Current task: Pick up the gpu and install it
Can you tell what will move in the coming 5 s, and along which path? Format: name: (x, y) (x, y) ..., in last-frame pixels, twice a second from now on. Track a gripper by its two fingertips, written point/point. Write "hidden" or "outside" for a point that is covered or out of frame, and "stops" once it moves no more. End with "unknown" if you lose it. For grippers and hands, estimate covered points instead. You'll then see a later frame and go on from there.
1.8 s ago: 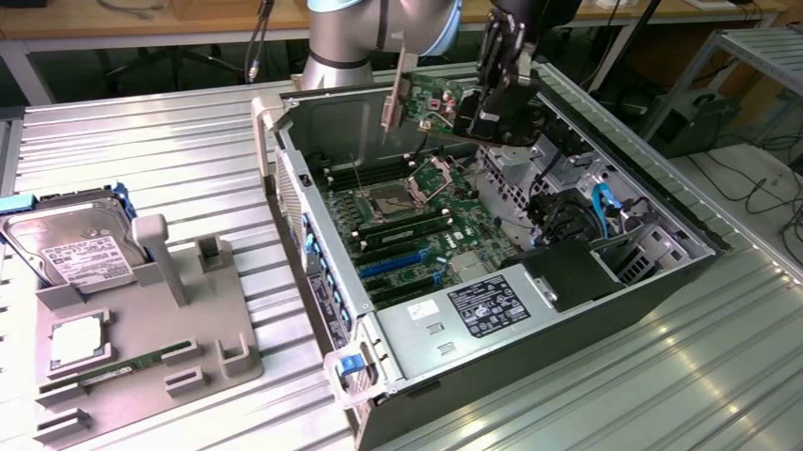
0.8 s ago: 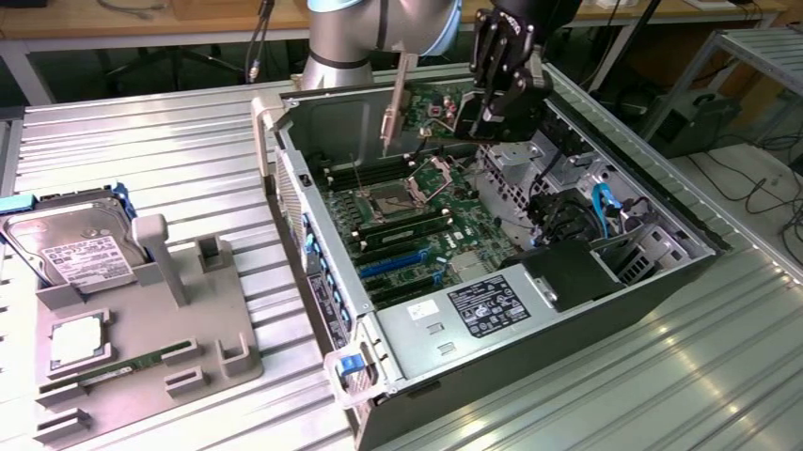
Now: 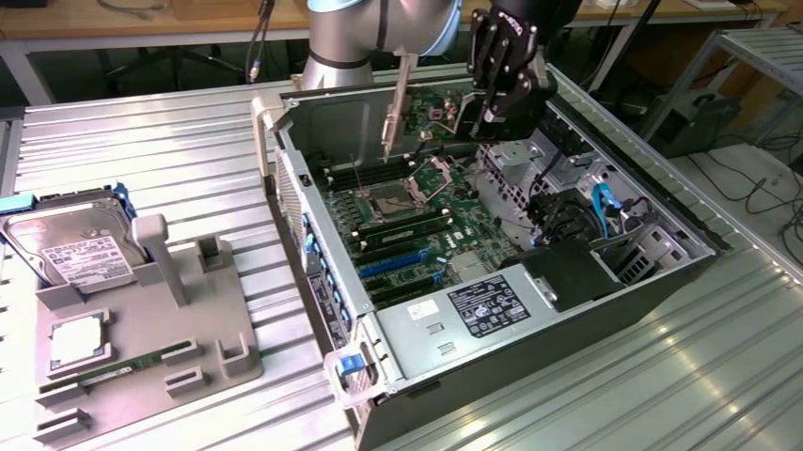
green graphics card with metal bracket: (460, 114) (460, 116) (460, 118) (460, 120) (460, 122) (460, 125) (459, 128) (459, 131) (458, 134) (457, 137) (455, 140)
gripper: (475, 123)/(481, 134) (476, 123)/(483, 135) (477, 124)/(484, 135) (476, 125)/(484, 136) (475, 129)/(483, 140) (474, 131)/(482, 142) (473, 133)/(482, 144) (471, 138)/(480, 149) (470, 140)/(479, 151) (469, 143)/(478, 154) (466, 148)/(475, 159)

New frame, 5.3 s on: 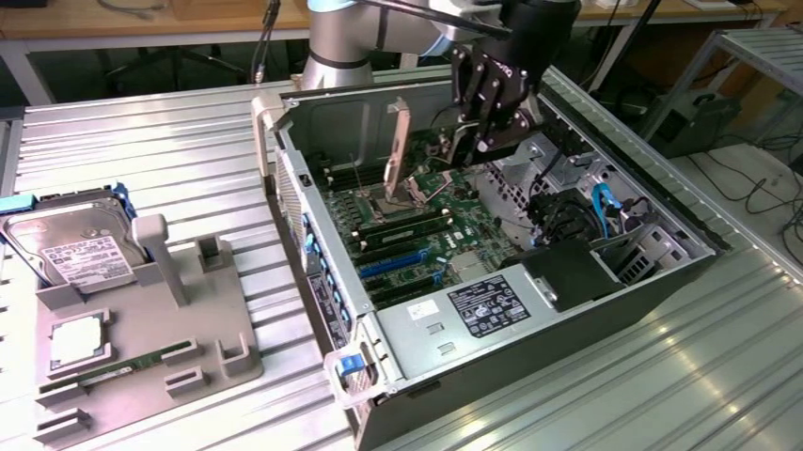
green graphics card with metal bracket: (454, 143) (453, 146) (451, 150) (449, 152) (448, 156) (446, 160) (443, 164) (439, 169) (433, 175) (427, 180) (423, 185)
gripper: (464, 150)/(473, 161) (463, 153)/(471, 164) (461, 157)/(469, 168) (459, 161)/(467, 172) (457, 164)/(465, 176) (457, 166)/(465, 177) (453, 171)/(461, 182) (449, 177)/(457, 188) (441, 181)/(448, 191) (434, 186)/(441, 197) (431, 192)/(438, 203)

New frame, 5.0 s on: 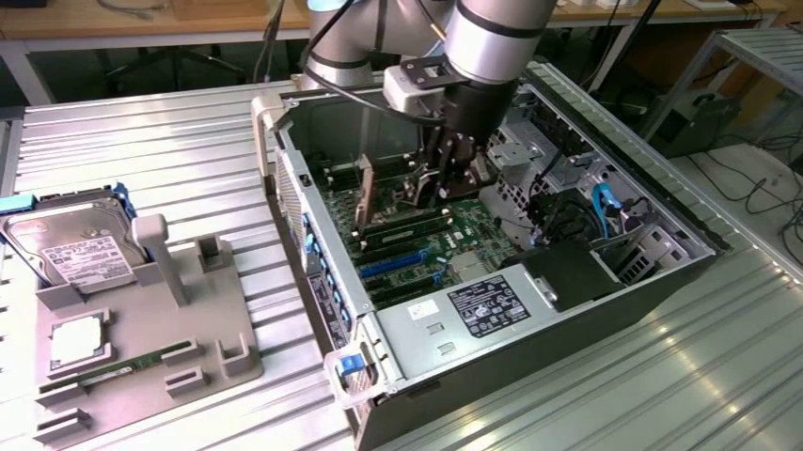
green graphics card with metal bracket: (423, 185) (418, 192) (413, 198) (410, 203) (406, 208) (403, 213) (400, 218) (398, 222) (396, 227) (395, 232) (393, 237)
gripper: (431, 192)/(438, 203) (425, 198)/(432, 209) (424, 204)/(431, 214) (419, 208)/(426, 219) (417, 212)/(423, 223) (412, 217)/(419, 228) (411, 222)/(417, 234) (409, 227)/(416, 238) (408, 232)/(414, 243) stops

